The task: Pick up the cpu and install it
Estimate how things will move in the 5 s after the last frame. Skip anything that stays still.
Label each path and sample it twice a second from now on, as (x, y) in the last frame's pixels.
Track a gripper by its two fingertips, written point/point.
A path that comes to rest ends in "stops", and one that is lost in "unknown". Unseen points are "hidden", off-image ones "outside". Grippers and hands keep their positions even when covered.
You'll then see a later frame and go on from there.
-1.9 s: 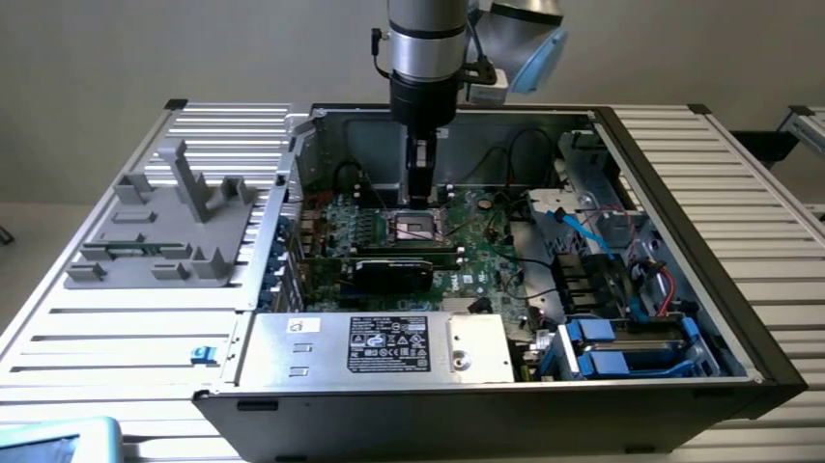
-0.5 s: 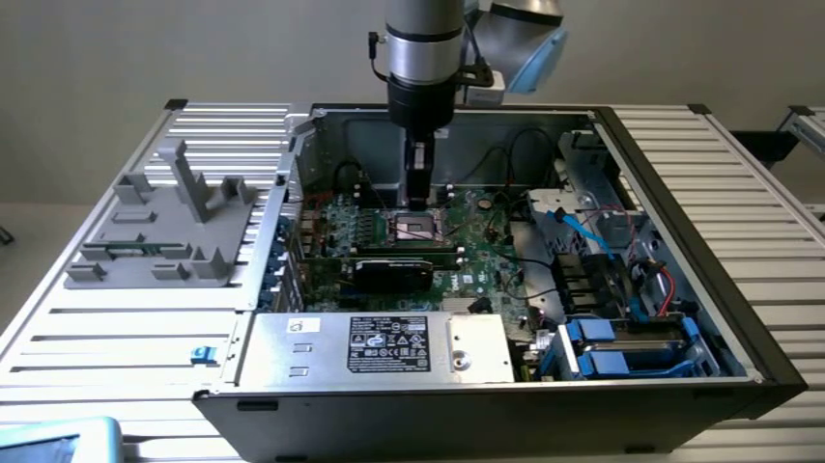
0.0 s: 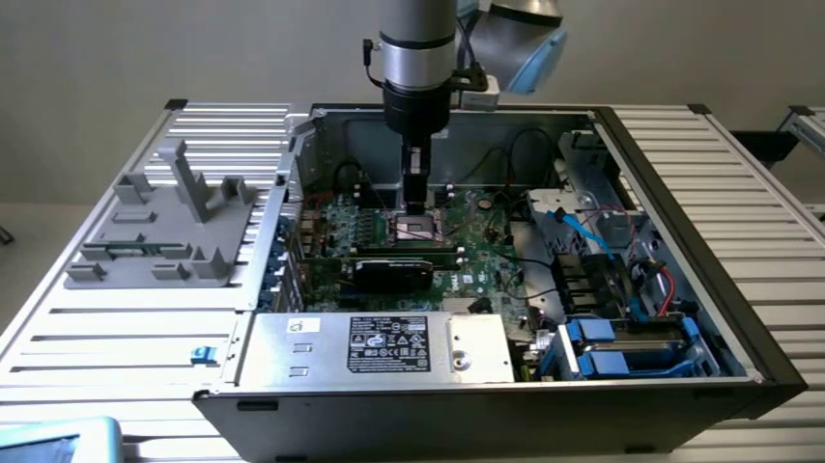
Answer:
square silver CPU: (415, 207) (414, 212) (414, 216) (413, 218) stops
gripper: (415, 211)/(416, 189) (415, 216)/(416, 193) (415, 220)/(415, 197) (415, 221)/(416, 199) (415, 224)/(416, 201) (415, 226)/(415, 203) stops

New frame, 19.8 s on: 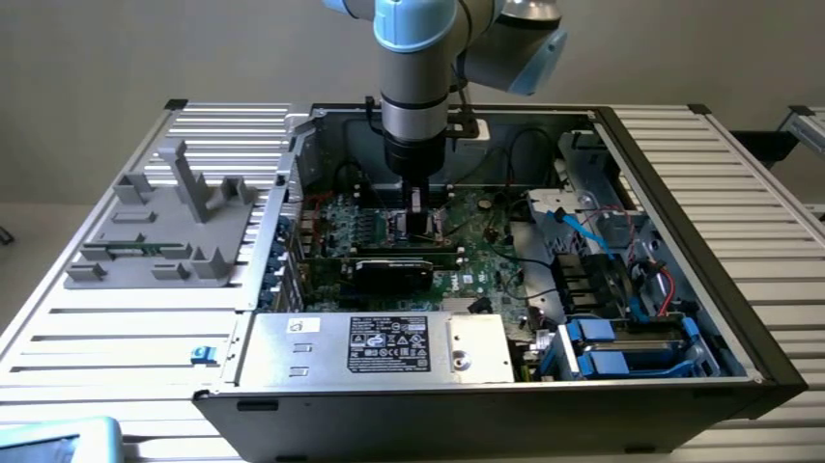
gripper: (415, 238)/(414, 215) (415, 238)/(414, 215) (415, 238)/(414, 215) (415, 238)/(414, 215) (415, 238)/(414, 215) (415, 239)/(414, 213) (415, 237)/(414, 210) (416, 228)/(415, 201) (418, 218)/(416, 191) (419, 208)/(418, 181) (423, 200)/(422, 173)

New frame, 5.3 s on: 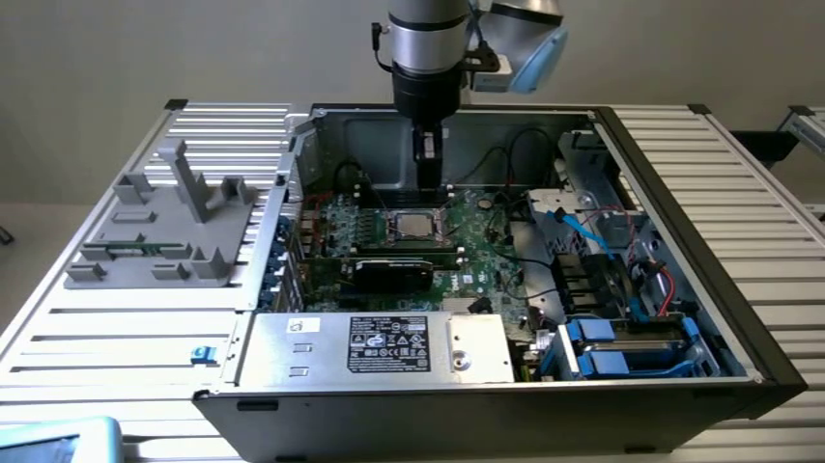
gripper: (428, 198)/(425, 171) (434, 197)/(431, 170) (437, 197)/(434, 170) (444, 196)/(441, 169) (451, 196)/(447, 169) (456, 196)/(452, 169) (457, 196)/(453, 169) (457, 196)/(453, 169) (456, 196)/(452, 170) (455, 191)/(453, 177) (454, 187)/(453, 182)

